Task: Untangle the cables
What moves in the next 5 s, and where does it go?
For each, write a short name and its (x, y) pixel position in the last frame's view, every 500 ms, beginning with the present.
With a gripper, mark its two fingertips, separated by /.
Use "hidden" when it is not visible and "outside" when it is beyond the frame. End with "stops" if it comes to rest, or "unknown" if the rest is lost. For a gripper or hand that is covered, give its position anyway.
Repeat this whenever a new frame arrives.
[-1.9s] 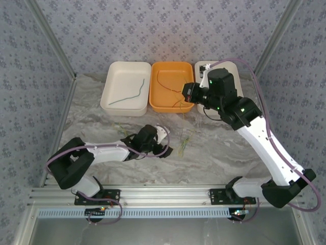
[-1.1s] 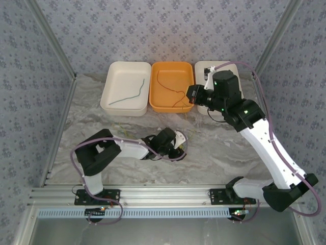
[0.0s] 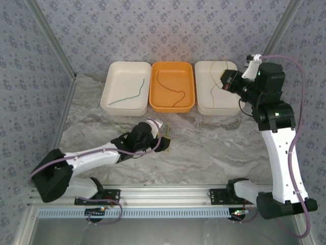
yellow cable: (215, 82) (199, 106) (180, 122) (169, 132) (166, 131) (165, 121) (173, 97) (185, 79) (201, 79) (214, 79) (218, 84)
robot's left gripper: (160, 134)/(169, 139) (152, 103)/(162, 100) (163, 116)/(166, 100) (164, 116)/(163, 99) (155, 108)/(155, 104) (152, 86)/(152, 86) (164, 58)/(164, 57) (176, 44)/(176, 44) (168, 61)/(170, 47) (145, 101)/(155, 90) (141, 121)/(154, 114)
robot's right gripper: (223, 73)/(223, 73) (197, 91)/(197, 91) (179, 108)/(179, 108) (167, 115)/(167, 115) (165, 118)/(165, 118) (164, 116)/(165, 115) (169, 100)/(169, 100) (184, 85)/(184, 85) (202, 66)/(202, 66) (221, 49)/(221, 50) (224, 72)/(224, 72)

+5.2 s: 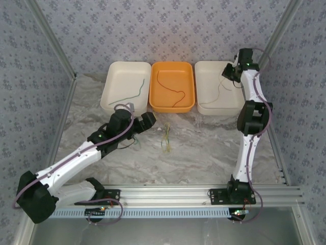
yellow cable: (167, 138) (167, 138) (167, 138) (167, 138) (167, 138) (166, 136) (165, 128) (164, 130) (163, 128) (159, 120) (154, 117)
green cable: (166, 138) (166, 138) (166, 138) (166, 138) (166, 138) (166, 136) (165, 129) (165, 131) (164, 129) (160, 121) (155, 117)
robot's left gripper: (140, 124)/(154, 117) (141, 131)/(154, 124) (145, 143)/(156, 140) (149, 150)/(156, 148) (148, 146)/(154, 144) (148, 145)/(156, 142) (154, 135)/(161, 134) (156, 136)/(163, 136) (161, 134)/(161, 134) (136, 108)/(137, 108) (128, 72)/(128, 72)
robot's right gripper: (225, 75)/(225, 75) (209, 73)/(216, 76) (202, 90)/(209, 92) (173, 141)/(179, 141) (168, 145)/(172, 145) (170, 143)/(170, 143) (171, 138)/(171, 138) (170, 139)/(170, 139) (170, 139)/(170, 139) (175, 141)/(175, 141) (167, 150)/(167, 150)

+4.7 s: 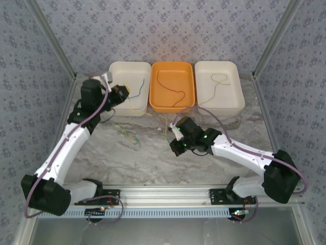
yellow cable: (157, 117) (153, 116) (148, 115) (147, 110) (160, 95) (167, 91) (169, 90) (178, 85) (196, 82) (199, 80) (214, 69)
green cable: (158, 118) (153, 116) (148, 114) (146, 109) (159, 94) (166, 90) (168, 89) (178, 83) (196, 78) (199, 77) (213, 69)
robot's left gripper: (128, 90)/(128, 89) (126, 67)/(127, 67) (128, 60)/(128, 60) (129, 60)/(130, 48) (94, 55)/(99, 45) (153, 114)/(158, 112) (159, 116)/(163, 115) (158, 119)/(158, 119) (159, 134)/(159, 134) (152, 133)/(152, 133) (140, 148)/(140, 133)
robot's right gripper: (172, 147)/(172, 146) (163, 150)/(163, 149) (156, 149)/(156, 148) (160, 146)/(160, 146) (163, 134)/(164, 134) (166, 131)/(166, 131) (166, 129)/(166, 129) (169, 126)/(169, 126) (177, 112)/(177, 112) (175, 105)/(175, 105) (196, 82)/(196, 82)

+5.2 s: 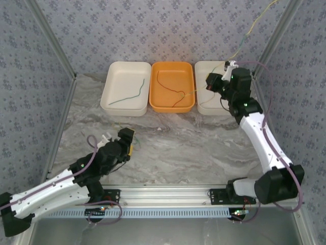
yellow cable: (217, 84) (217, 84) (217, 84) (217, 85) (216, 87) (215, 88) stops
yellow cable: (224, 62) (232, 65) (232, 65) (230, 65) (225, 75) (221, 83) (216, 92) (216, 93) (218, 92) (217, 93) (215, 95)
green cable: (222, 64) (231, 67) (231, 66) (229, 66) (225, 75) (220, 84) (215, 93) (215, 92) (216, 92) (216, 92) (214, 95)
white tray: (219, 88) (219, 88) (219, 88) (218, 88) (217, 90) (216, 92) (216, 92) (216, 92) (216, 92) (216, 92) (216, 95)
robot's left gripper: (132, 145)/(134, 131) (131, 142)/(140, 132) (131, 140)/(140, 131) (131, 139)/(140, 130) (131, 139)/(140, 130) (132, 138)/(140, 129) (131, 137)/(140, 128) (129, 136)/(138, 127) (130, 132)/(138, 124) stops
robot's right gripper: (208, 76)/(208, 76) (215, 88)/(216, 88) (216, 89)/(217, 89) (223, 77)/(223, 77) (214, 97)/(214, 97) (212, 101)/(216, 101) (221, 83)/(230, 85) (239, 79)/(246, 85) (240, 71)/(244, 78) (240, 74)/(242, 77) (233, 71)/(233, 71)

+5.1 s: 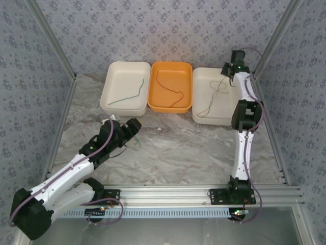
yellow cable: (214, 96) (214, 102) (216, 105) (217, 106) (215, 106) (214, 104) (213, 102) (213, 102) (213, 103) stops
green cable: (214, 96) (214, 101) (215, 104) (215, 106) (214, 107) stops
robot's left gripper: (130, 131)/(139, 122) (129, 130)/(137, 122) (129, 132)/(137, 123) (129, 131)/(137, 123) (128, 131)/(136, 123) (127, 132)/(135, 124) (126, 135)/(134, 126) (128, 136)/(136, 127) (128, 136)/(137, 127) (129, 136)/(137, 127) (175, 124)/(183, 121)
robot's right gripper: (229, 71)/(229, 71) (223, 74)/(224, 74) (218, 85)/(218, 85) (216, 87)/(216, 86) (213, 84)/(215, 83) (211, 83)/(218, 81) (229, 67)/(236, 70) (218, 74)/(223, 79) (218, 74)/(221, 77) (219, 76)/(219, 76) (220, 79)/(220, 79)

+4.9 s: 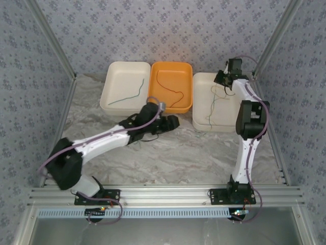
yellow cable: (213, 105) (216, 106) (218, 104) (222, 106) (224, 105) (225, 105) (229, 105) stops
green cable: (212, 107) (214, 108) (216, 104) (221, 106) (223, 106) (224, 107) (228, 108) stops
robot's left gripper: (170, 125)/(178, 122) (181, 129)/(189, 125) (179, 126)/(187, 123) (187, 128)/(195, 126) (188, 129)/(195, 126) (192, 128)/(198, 126) (194, 125)/(199, 124) (193, 125)/(199, 123) (194, 124)/(200, 123) (194, 124)/(200, 123) (186, 122)/(193, 119)
robot's right gripper: (219, 78)/(219, 78) (224, 78)/(224, 78) (238, 68)/(238, 69) (247, 71)/(248, 71) (255, 64)/(255, 65) (247, 65)/(247, 65) (224, 75)/(224, 75) (213, 89)/(214, 89) (209, 94)/(210, 94) (207, 93)/(213, 93) (213, 81)/(221, 81)

